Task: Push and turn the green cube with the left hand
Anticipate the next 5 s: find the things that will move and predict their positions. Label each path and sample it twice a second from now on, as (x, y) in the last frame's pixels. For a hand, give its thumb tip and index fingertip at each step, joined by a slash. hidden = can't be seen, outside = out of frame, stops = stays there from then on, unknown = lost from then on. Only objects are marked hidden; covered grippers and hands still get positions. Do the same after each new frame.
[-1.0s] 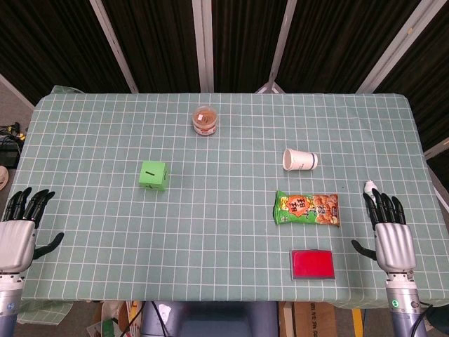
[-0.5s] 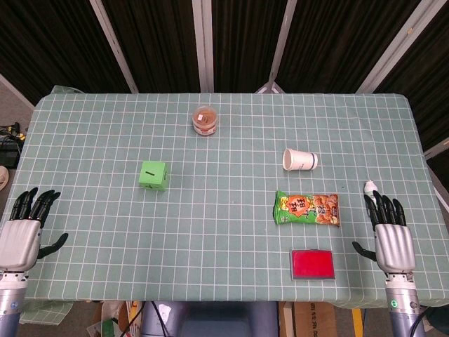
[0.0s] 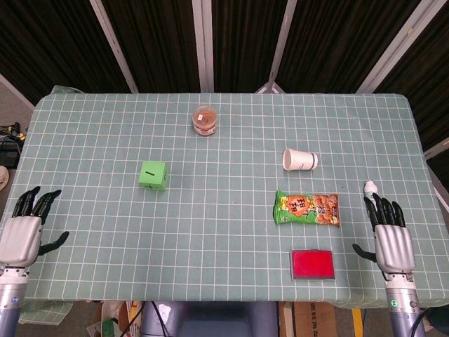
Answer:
green cube: (154, 176) (154, 176) (154, 176) (154, 176) (154, 176) (158, 175) (168, 174) (173, 172) (176, 168) (180, 166) (180, 162)
left robot hand: (67, 232)/(60, 191) (74, 210)/(78, 176) (95, 198)/(102, 174) (116, 199)/(124, 178) (128, 201)/(136, 181) (136, 201)/(144, 182) (149, 201)/(159, 183) (161, 201)/(170, 183) (166, 194)/(175, 176) (178, 192)/(188, 174) (180, 186)/(189, 169)
right robot hand: (353, 245)/(365, 197) (354, 244)/(366, 197) (353, 246)/(364, 198) (353, 245)/(365, 197) (356, 244)/(369, 197) (358, 244)/(373, 197) (361, 244)/(376, 197) stops

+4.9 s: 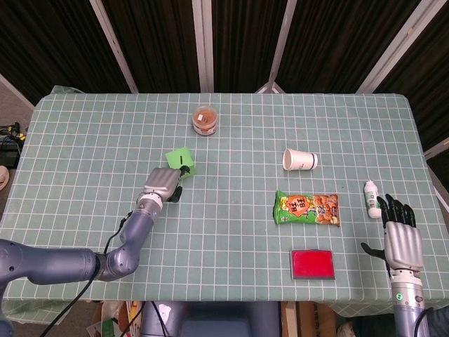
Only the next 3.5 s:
green cube: (180, 163) (180, 159) (179, 156) (179, 153) stops
left robot hand: (180, 187)/(189, 170) (181, 180)/(189, 163) (184, 176)/(190, 157) (187, 168)/(191, 150) (189, 163)/(194, 145) (196, 181)/(203, 153) (97, 206)/(92, 167) (53, 226)/(41, 188)
right robot hand: (361, 244)/(377, 197) (360, 244)/(375, 197) (360, 244)/(375, 197) (359, 245)/(372, 199) (358, 246)/(370, 199) (358, 246)/(371, 199) (356, 244)/(369, 197) (351, 239)/(361, 191)

